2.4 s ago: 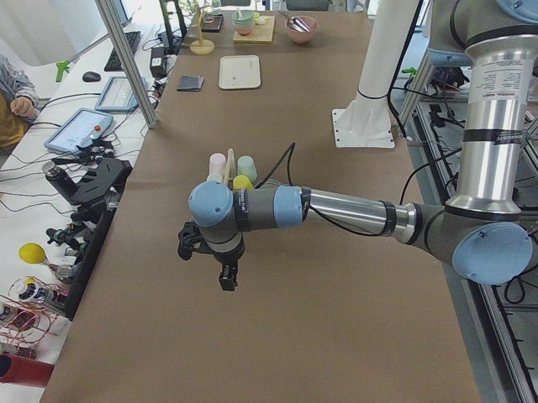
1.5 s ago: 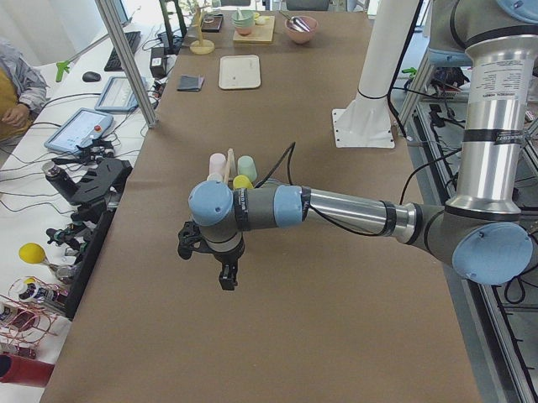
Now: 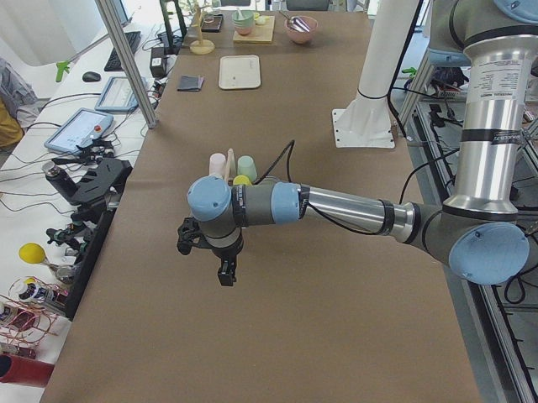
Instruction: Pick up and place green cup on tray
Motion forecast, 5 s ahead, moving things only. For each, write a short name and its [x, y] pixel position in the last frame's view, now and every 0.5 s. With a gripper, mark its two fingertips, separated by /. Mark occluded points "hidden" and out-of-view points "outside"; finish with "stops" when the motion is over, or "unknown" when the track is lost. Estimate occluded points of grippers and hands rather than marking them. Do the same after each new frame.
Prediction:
robot's left gripper: [233, 280]/[238, 249] [233, 275]/[239, 245] [240, 276]/[245, 246] [243, 273]/[244, 244] [227, 256]/[234, 228] [220, 250]/[230, 224] [211, 234]/[222, 210] [215, 194]/[229, 177] [222, 166]/[240, 156] [226, 154]/[248, 150] [230, 146]/[254, 149]
robot's right gripper: [271, 5]/outside [273, 6]/outside [274, 6]/outside [273, 8]/[273, 1] [266, 11]/[266, 5] [258, 20]/[259, 14] [253, 30]/[255, 25] [245, 44]/[246, 37] [245, 53]/[245, 46] [243, 58]/[242, 51] [243, 58]/[242, 52]

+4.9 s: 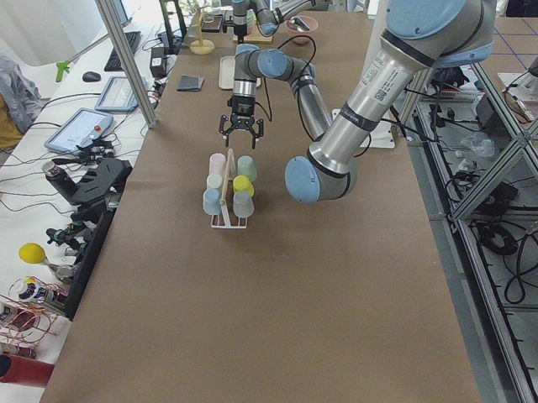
cream tray: [240, 72] [240, 72] [240, 72] [240, 72] [240, 72] [240, 72] [240, 72] [240, 72] [236, 72] [231, 72] [225, 68]
robot's left gripper: [229, 148]/[253, 150] [233, 148]/[256, 152] [237, 151]/[259, 156] [237, 152]/[258, 158] [236, 151]/[256, 157] [239, 151]/[258, 157] [237, 151]/[256, 159] [239, 153]/[257, 161] [236, 158]/[255, 166] stops
robot's right gripper: [242, 58]/[242, 51] [243, 59]/[243, 52] [243, 59]/[243, 54] [243, 59]/[243, 56] [243, 58]/[243, 57] [244, 58]/[243, 57] [244, 58]/[244, 57] [243, 58]/[243, 58] [240, 57]/[240, 57] [233, 51]/[233, 51] [230, 48]/[230, 48]

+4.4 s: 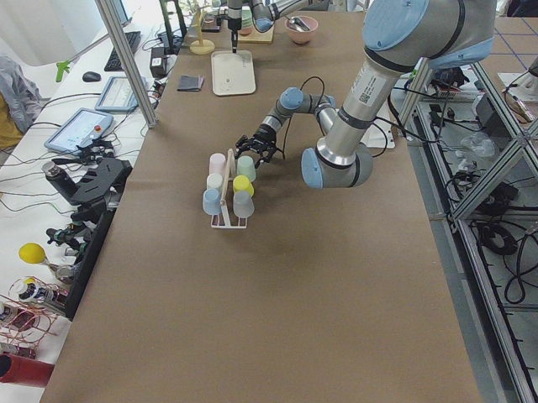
green cup: [246, 169] [246, 169] [246, 169] [245, 169] [244, 169] [244, 170] [244, 170] [244, 169] [246, 165] [248, 162] [251, 156]
cream tray: [233, 73] [227, 69] [224, 73] [227, 89] [231, 104] [233, 115] [234, 120] [237, 123] [240, 123] [243, 122] [246, 122]
robot's right gripper: [235, 53]/[235, 53] [230, 48]/[230, 48] [232, 54]/[232, 54] [237, 70]/[237, 69] [241, 88]/[242, 88] [244, 98]/[245, 98] [246, 104]/[246, 103] [248, 106]/[248, 106] [252, 107]/[252, 107] stops

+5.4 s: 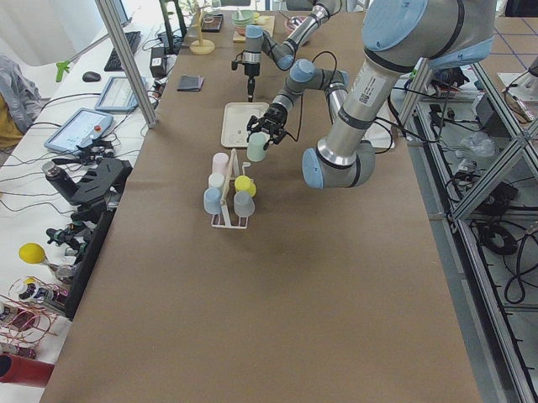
green cup: [257, 147] [262, 142] [263, 136] [253, 122] [244, 110] [237, 104] [232, 108] [231, 111] [232, 112] stops
robot's left gripper: [248, 142]/[263, 149] [257, 138]/[272, 146] [261, 139]/[272, 143] [255, 131]/[262, 130] [243, 119]/[248, 113] [236, 112]/[240, 105] [232, 118]/[235, 110] [232, 122]/[234, 113] [232, 124]/[234, 115] [233, 124]/[235, 115] [237, 125]/[238, 116]
robot's right gripper: [251, 103]/[251, 101] [241, 89]/[243, 86] [238, 67]/[241, 64] [239, 45]/[240, 42] [247, 31]/[246, 24] [252, 18]/[250, 10] [261, 5]/outside outside outside outside [268, 4]/outside

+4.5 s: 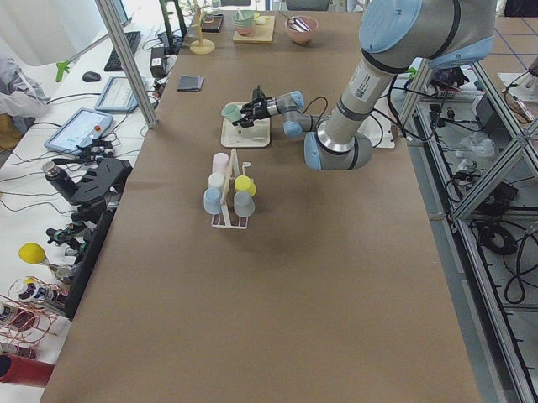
green cup: [232, 114] [234, 115] [236, 116] [239, 117] [244, 119] stops
robot's left gripper: [233, 124]/[235, 115] [237, 125]/[238, 116] [238, 125]/[239, 116] [241, 127]/[242, 115] [244, 126]/[246, 114] [247, 123]/[250, 110] [253, 118]/[256, 106] [248, 102]/[256, 90] [217, 111]/[229, 100] [190, 154]/[205, 141] [191, 213]/[209, 193]
robot's right gripper: outside [268, 4]/outside [266, 8]/[267, 1] stops

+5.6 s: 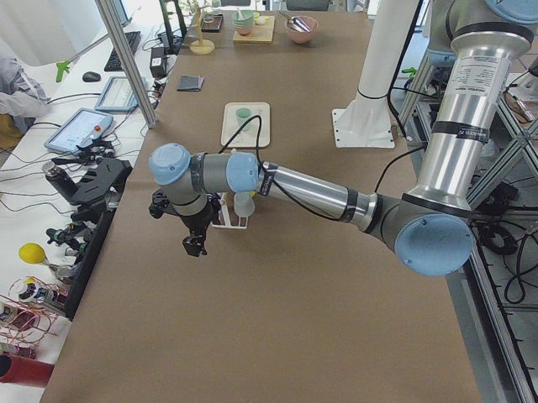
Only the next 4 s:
robot's left gripper: [204, 252]/[217, 225] [211, 268]/[221, 238] [215, 277]/[224, 246] [213, 295]/[223, 264] [209, 299]/[218, 267] [206, 294]/[212, 263] [207, 283]/[212, 251] stops

